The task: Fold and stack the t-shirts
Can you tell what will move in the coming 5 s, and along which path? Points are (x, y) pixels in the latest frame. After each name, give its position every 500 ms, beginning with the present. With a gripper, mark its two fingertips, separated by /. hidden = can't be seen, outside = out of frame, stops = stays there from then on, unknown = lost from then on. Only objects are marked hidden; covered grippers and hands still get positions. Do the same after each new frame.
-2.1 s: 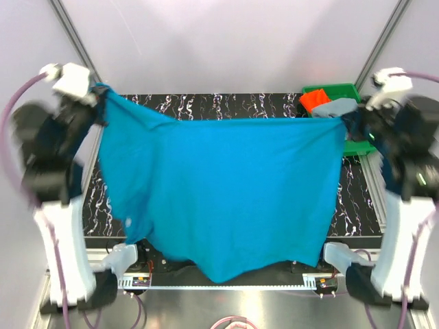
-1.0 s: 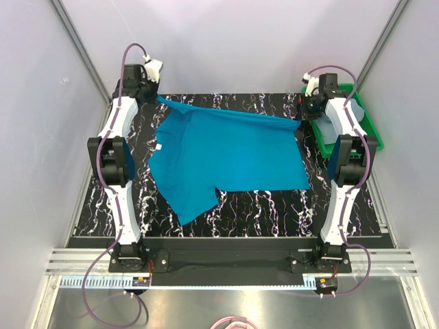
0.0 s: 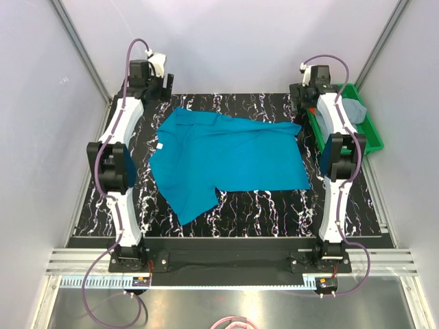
robot's left gripper: (151, 88)/(170, 93) (173, 147)/(188, 151) (168, 184)/(176, 184) (164, 198)/(174, 196) (165, 211)/(176, 208) (177, 218)/(186, 215) (177, 222)/(186, 219) (183, 216)/(184, 216) (181, 210)/(181, 210) (170, 183)/(170, 183) (176, 161)/(182, 162)
robot's right gripper: (294, 108)/(314, 105) (280, 141)/(295, 138) (293, 178)/(306, 173) (301, 184)/(313, 180) (301, 183)/(314, 180) (301, 175)/(314, 173) stops

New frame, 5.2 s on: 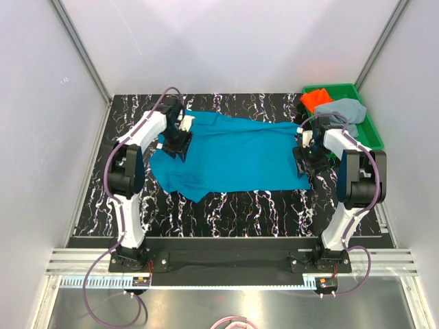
robot's left gripper: (175, 158)/(184, 161) (164, 173)/(173, 175) (163, 177)/(171, 177) (169, 175)/(176, 175) (173, 177)/(173, 177) (172, 175)/(172, 175) (172, 171)/(172, 171) (172, 171)/(172, 171) (172, 171)/(172, 171) (172, 171)/(172, 171) (169, 169)/(169, 169)
robot's right gripper: (300, 177)/(314, 174) (299, 177)/(314, 174) (299, 177)/(314, 174) (299, 176)/(314, 174) (299, 175)/(314, 172) (299, 179)/(314, 177) (300, 185)/(314, 184) (301, 190)/(314, 190) (298, 187)/(310, 188) (301, 188)/(305, 188) (305, 183)/(305, 183)

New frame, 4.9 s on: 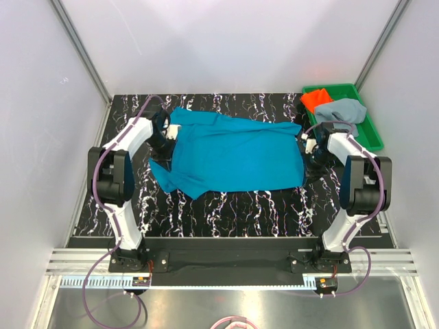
teal t-shirt: (223, 154) (214, 136) (214, 128) (222, 124) (231, 121) (224, 87) (220, 111) (222, 142) (225, 160) stops
robot's left gripper: (170, 170)/(170, 170) (154, 138)/(154, 138) (145, 110)/(145, 110) (142, 116)/(142, 116) (151, 93)/(151, 93) (135, 48)/(135, 48) (127, 73)/(127, 73) (146, 132)/(146, 132) (159, 156)/(159, 156) (159, 159)/(159, 159) (161, 159)/(161, 159)
robot's right gripper: (304, 185)/(304, 185) (312, 140)/(312, 140) (311, 126)/(311, 126) (321, 119)/(321, 119) (310, 99)/(310, 99) (316, 68)/(316, 68) (320, 100)/(320, 100) (314, 139)/(314, 139) (305, 169)/(305, 169) (306, 172)/(306, 172) (304, 180)/(304, 180)

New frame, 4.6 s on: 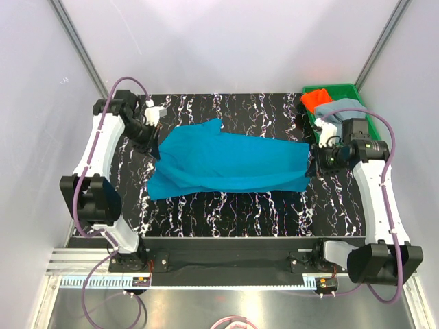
teal t-shirt: (225, 162) (224, 162) (218, 153) (209, 139) (236, 162) stops
robot's left gripper: (159, 158)/(159, 158) (162, 160)/(162, 160) (158, 118)/(158, 118) (186, 81)/(186, 81) (167, 71)/(187, 81) (185, 144)/(202, 151) (208, 152)/(222, 154) (222, 182)/(236, 183) (211, 186)/(224, 185) (214, 189)/(225, 187) (221, 192)/(230, 189)
robot's right gripper: (307, 175)/(307, 175) (303, 179)/(303, 179) (295, 163)/(295, 163) (267, 149)/(267, 149) (256, 173)/(262, 155) (256, 164)/(268, 151) (264, 142)/(278, 134) (285, 138)/(301, 135) (281, 137)/(297, 134) stops

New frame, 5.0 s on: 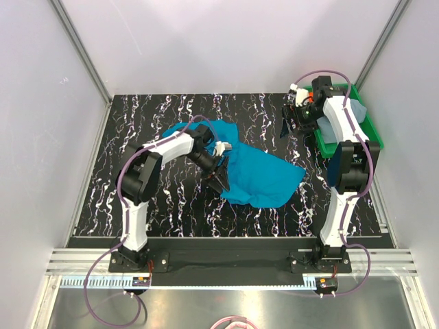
teal t-shirt: (237, 162) (237, 162) (237, 162) (237, 162) (237, 162) (226, 160) (203, 160) (190, 152) (194, 155) (198, 158) (213, 178)
robot's left gripper: (222, 192)/(229, 190) (219, 194)/(228, 192) (217, 195)/(225, 193) (223, 197)/(227, 196) (223, 198)/(223, 198) (178, 177)/(178, 177) (149, 150)/(149, 150) (170, 125)/(170, 125) (205, 154)/(205, 154) (209, 154)/(209, 154) (227, 177)/(227, 177)

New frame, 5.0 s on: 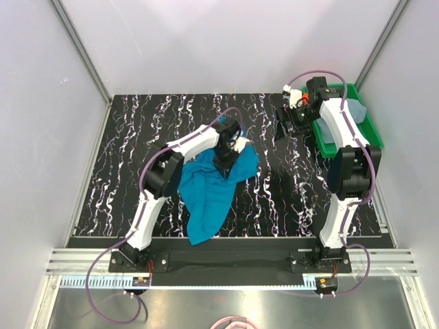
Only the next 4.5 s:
teal t-shirt: (215, 180) (215, 181) (214, 181) (213, 181) (213, 181) (213, 181) (211, 159) (210, 126) (216, 121) (223, 138)
robot's left gripper: (227, 179)/(227, 179) (205, 156)/(205, 156) (180, 156)/(180, 156) (178, 160)/(178, 160) (177, 161)/(177, 161) (177, 160)/(177, 160) (160, 134)/(160, 134) (152, 88)/(152, 88) (130, 77)/(130, 77) (123, 98)/(123, 98)
robot's right gripper: (275, 140)/(291, 136) (273, 141)/(286, 137) (240, 158)/(251, 154) (235, 162)/(243, 159) (228, 165)/(234, 163) (231, 164)/(231, 164) (249, 123)/(249, 123) (271, 87)/(271, 87) (300, 82)/(300, 82) (337, 87)/(337, 87)

